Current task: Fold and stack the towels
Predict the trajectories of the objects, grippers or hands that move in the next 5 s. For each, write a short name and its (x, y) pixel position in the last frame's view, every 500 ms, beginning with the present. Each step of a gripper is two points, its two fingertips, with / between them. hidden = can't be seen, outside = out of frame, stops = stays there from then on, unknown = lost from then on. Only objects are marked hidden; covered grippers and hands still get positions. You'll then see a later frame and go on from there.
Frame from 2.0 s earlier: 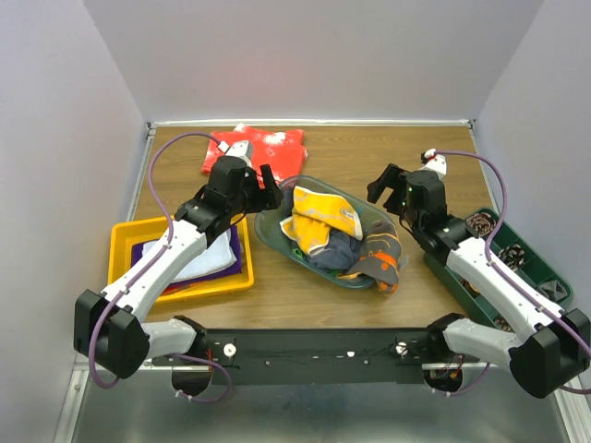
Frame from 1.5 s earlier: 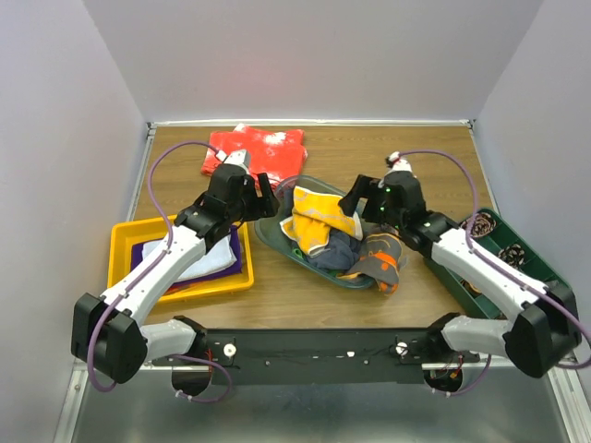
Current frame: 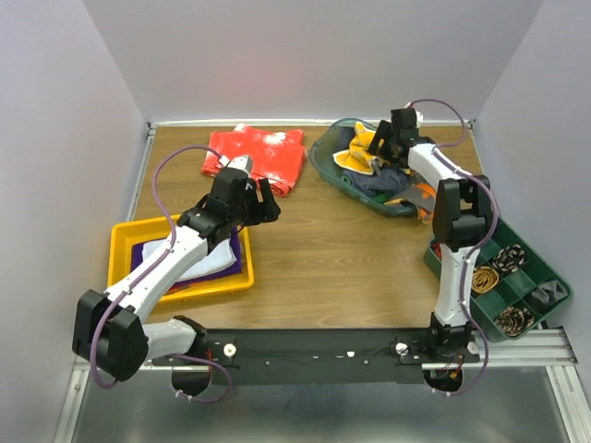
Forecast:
yellow and grey duck towel: (361, 150) (361, 150) (361, 150) (369, 140) (371, 122) (343, 155) (316, 244) (318, 243) (323, 241) (335, 240) (342, 251)
robot's left gripper: (254, 213)/(278, 210) (255, 216)/(278, 213) (255, 216)/(279, 212) (255, 215)/(279, 211) (256, 206)/(280, 202) (251, 197)/(276, 194) (258, 217)/(279, 214) (275, 231)/(296, 229) (290, 219)/(290, 219) (285, 179)/(285, 179) (294, 265)/(294, 265)
robot's right gripper: (372, 152)/(394, 161) (361, 145)/(387, 152) (361, 162)/(377, 165) (382, 124)/(382, 124) (384, 85)/(384, 85) (346, 114)/(346, 114) (342, 217)/(364, 221) (337, 216)/(355, 220) (344, 201)/(344, 201) (355, 168)/(355, 168) (363, 245)/(372, 245)

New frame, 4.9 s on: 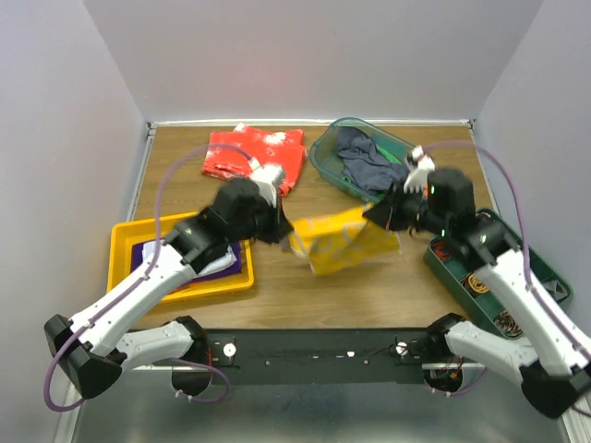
yellow and grey duck towel: (344, 239) (336, 289) (336, 289) (336, 289) (328, 276) (325, 271) (325, 271) (324, 271) (322, 253) (331, 188) (311, 200)
robot's left gripper: (293, 228)/(293, 228) (282, 270)/(300, 274) (279, 259)/(293, 261) (291, 262)/(292, 263) (281, 231)/(281, 231) (274, 222)/(274, 222) (274, 226)/(274, 226) (275, 227)/(275, 227) (276, 213)/(276, 213) (279, 178)/(279, 178) (263, 150)/(263, 150)
robot's right gripper: (364, 215)/(366, 215) (360, 245)/(374, 248) (354, 241)/(368, 243) (354, 244)/(369, 247) (345, 233)/(361, 235) (335, 227)/(351, 229) (332, 220)/(345, 220) (335, 227)/(339, 227) (336, 199)/(336, 199) (361, 144)/(361, 144) (371, 131)/(371, 131)

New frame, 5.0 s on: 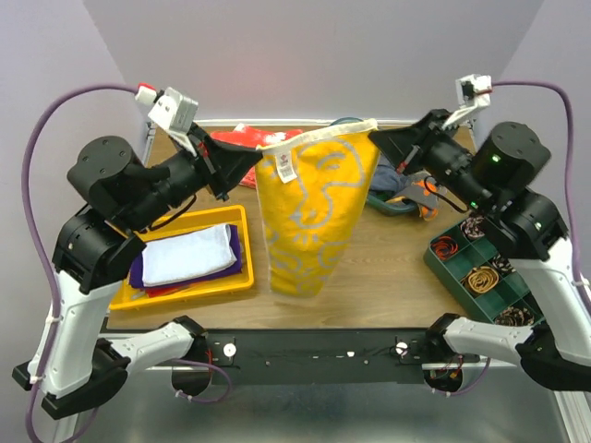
yellow and grey duck towel: (311, 200) (324, 232) (322, 226) (314, 208) (316, 227) (320, 240) (322, 248) stops
robot's left gripper: (262, 150)/(262, 150) (279, 172)/(279, 172) (273, 164)/(273, 164) (256, 142)/(256, 142) (261, 173)/(261, 173) (283, 252)/(283, 252) (284, 268)/(284, 268) (280, 264)/(294, 266) (289, 254)/(289, 254) (296, 280)/(296, 280) (295, 288)/(297, 288)
robot's right gripper: (371, 131)/(371, 131) (348, 159)/(348, 159) (357, 165)/(357, 165) (354, 136)/(354, 136) (349, 162)/(349, 162) (356, 238)/(356, 238) (358, 262)/(358, 262) (357, 249)/(369, 254) (347, 236)/(355, 238) (350, 252)/(357, 253) (358, 256)/(369, 258)

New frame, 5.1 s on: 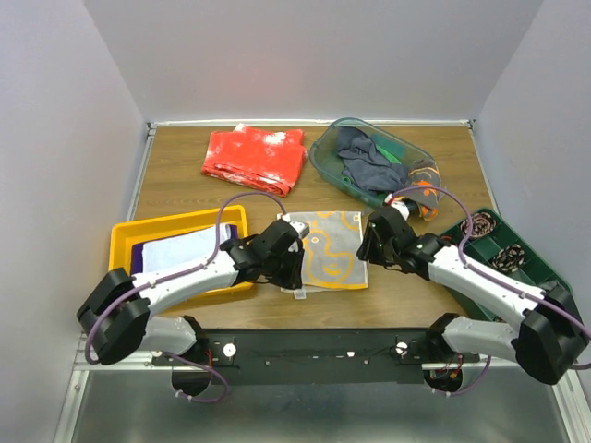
robot's left gripper: (295, 283)/(301, 285) (274, 229)/(286, 228) (275, 219)/(286, 217) (276, 217)/(284, 215) (277, 215)/(281, 214) (278, 214)/(281, 213) (280, 212)/(280, 212) (281, 211)/(281, 211) (280, 208)/(280, 208) (276, 252)/(284, 252) (275, 250)/(285, 248)
robot's right gripper: (359, 252)/(370, 254) (359, 214)/(368, 216) (355, 205)/(364, 207) (352, 211)/(359, 212) (354, 207)/(365, 210) (354, 217)/(363, 219) (351, 209)/(360, 211) (354, 206)/(354, 206) (362, 203)/(362, 203) (364, 238)/(373, 241) (362, 244)/(373, 248)

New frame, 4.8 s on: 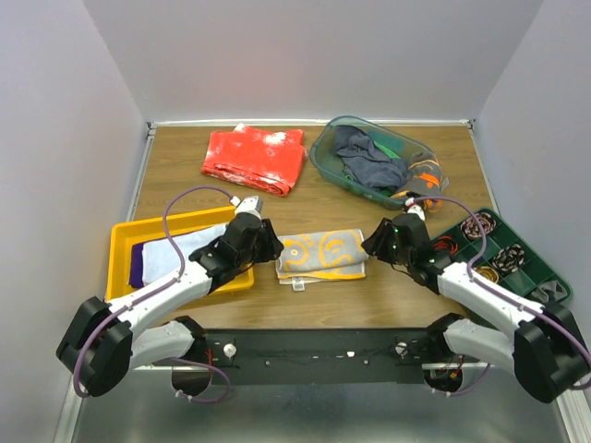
yellow and grey duck towel: (320, 257) (320, 257) (320, 257) (320, 259) (320, 263) (321, 265) (321, 266) (321, 266) (321, 266) (311, 253) (275, 236)
robot's left gripper: (272, 247)/(282, 246) (277, 264)/(286, 263) (282, 264)/(282, 264) (277, 258)/(277, 258) (276, 282)/(276, 282) (284, 267)/(284, 267) (272, 285)/(286, 285) (269, 268)/(288, 267) (279, 268)/(285, 267) (281, 253)/(281, 253) (223, 228)/(223, 228)
robot's right gripper: (363, 244)/(374, 247) (362, 250)/(373, 254) (365, 252)/(365, 252) (363, 248)/(363, 248) (365, 275)/(365, 275) (368, 253)/(368, 253) (363, 263)/(379, 269) (352, 253)/(369, 257) (352, 256)/(358, 257) (350, 239)/(350, 239) (294, 214)/(294, 214)

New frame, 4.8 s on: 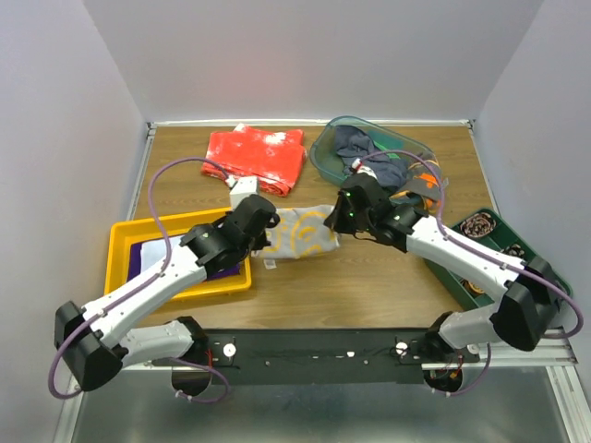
yellow and grey duck towel: (296, 233) (243, 240) (189, 247) (184, 249) (179, 250) stops
dark blue towel: (370, 160) (370, 160) (370, 160) (370, 160) (370, 160) (370, 160) (369, 160) (376, 129) (372, 101) (356, 166) (330, 255)
robot's left gripper: (260, 232)/(260, 232) (173, 230)/(173, 230) (140, 240)/(140, 240) (127, 246)/(148, 238) (188, 207)/(213, 200) (252, 202)/(276, 201) (260, 201)/(283, 201) (259, 197)/(282, 197) (256, 193)/(280, 194) (250, 187)/(275, 188) (257, 230)/(276, 229)
robot's right gripper: (327, 222)/(327, 222) (244, 219)/(244, 219) (211, 240)/(211, 240) (211, 235)/(229, 231) (287, 173)/(306, 175) (375, 163)/(393, 169) (385, 177)/(390, 178) (391, 117)/(391, 117) (392, 80)/(392, 80) (376, 143)/(378, 144) (367, 230)/(379, 236)

